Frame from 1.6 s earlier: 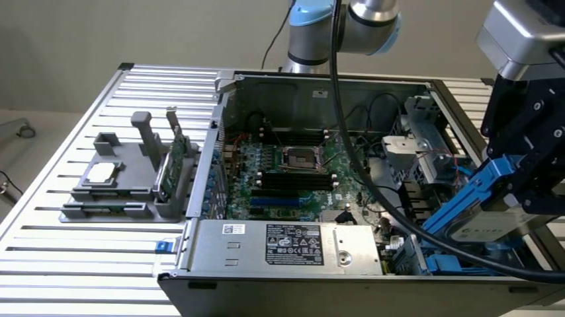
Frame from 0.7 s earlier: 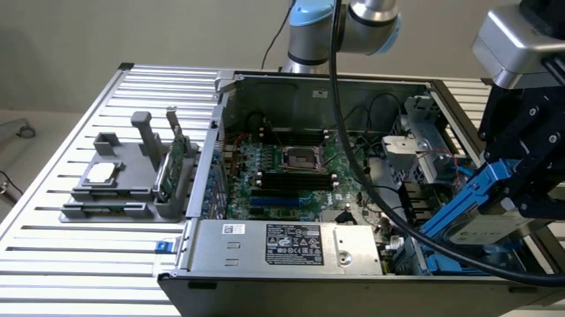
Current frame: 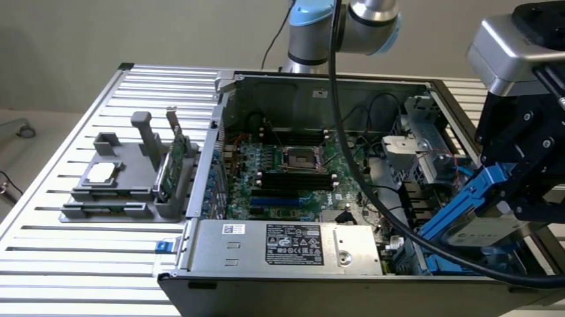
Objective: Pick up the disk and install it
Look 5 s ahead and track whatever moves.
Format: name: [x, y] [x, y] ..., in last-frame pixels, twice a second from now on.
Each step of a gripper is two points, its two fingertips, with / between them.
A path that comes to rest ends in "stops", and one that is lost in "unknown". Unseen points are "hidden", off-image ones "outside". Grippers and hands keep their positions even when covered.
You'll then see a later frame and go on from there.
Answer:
hard disk in blue caddy: [475, 215] [473, 216] [472, 217] [470, 218] [469, 219] [467, 220] [466, 221] [465, 221] [465, 221] [459, 228] [451, 240]
gripper: [476, 191]/[486, 213] [473, 192]/[483, 213] [471, 193]/[481, 214] [469, 195]/[479, 215] [467, 196]/[477, 216] [465, 197]/[474, 217] [463, 198]/[472, 218] [462, 198]/[471, 218] [461, 199]/[470, 218] stops

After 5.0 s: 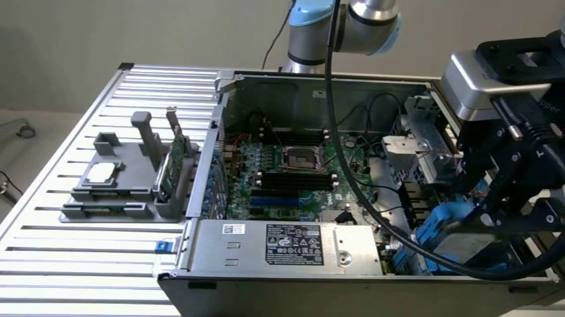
hard disk in blue caddy: [451, 240] [450, 244] [450, 247] [449, 251] stops

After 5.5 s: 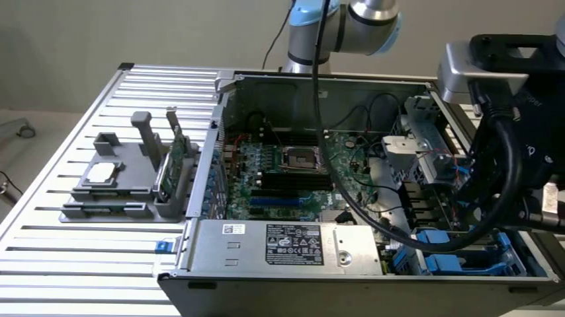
gripper: [466, 201]/[469, 222] [468, 203]/[469, 223] [470, 204]/[469, 224] [472, 206]/[469, 225] [473, 208]/[468, 226] [475, 210]/[468, 227] [476, 213]/[467, 228] [477, 215]/[466, 229] [478, 217]/[465, 230] [479, 220]/[464, 231] [479, 222]/[463, 232]

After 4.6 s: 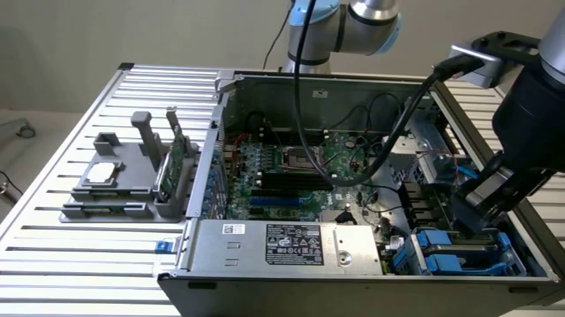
gripper: [479, 220]/[464, 232] [479, 223]/[463, 232] [479, 224]/[461, 232] [478, 222]/[459, 230] [475, 217]/[456, 224] [473, 212]/[453, 217] [472, 208]/[451, 212] [472, 207]/[451, 210] [473, 206]/[451, 208] stops

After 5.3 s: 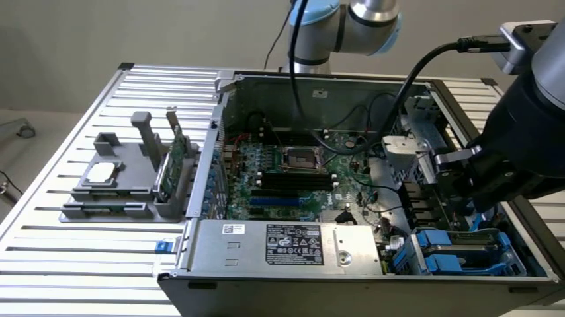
gripper: [477, 205]/[454, 205] [480, 205]/[457, 204] [482, 203]/[459, 203] [483, 202]/[460, 201] [485, 201]/[462, 200] [488, 201]/[465, 199] [491, 201]/[468, 199] [494, 202]/[471, 200] [496, 205]/[472, 202] stops

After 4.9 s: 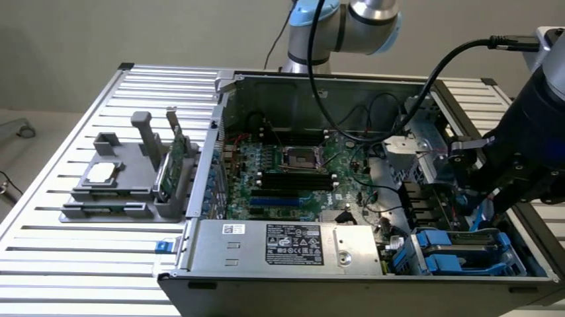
gripper: [496, 206]/[472, 202] [493, 207]/[470, 203] [490, 207]/[467, 202] [487, 203]/[465, 199] [489, 202]/[466, 198] [492, 207]/[469, 204] [492, 208]/[469, 204] [491, 205]/[468, 202] [485, 203]/[470, 201] [480, 202]/[472, 201] [479, 202]/[472, 201]

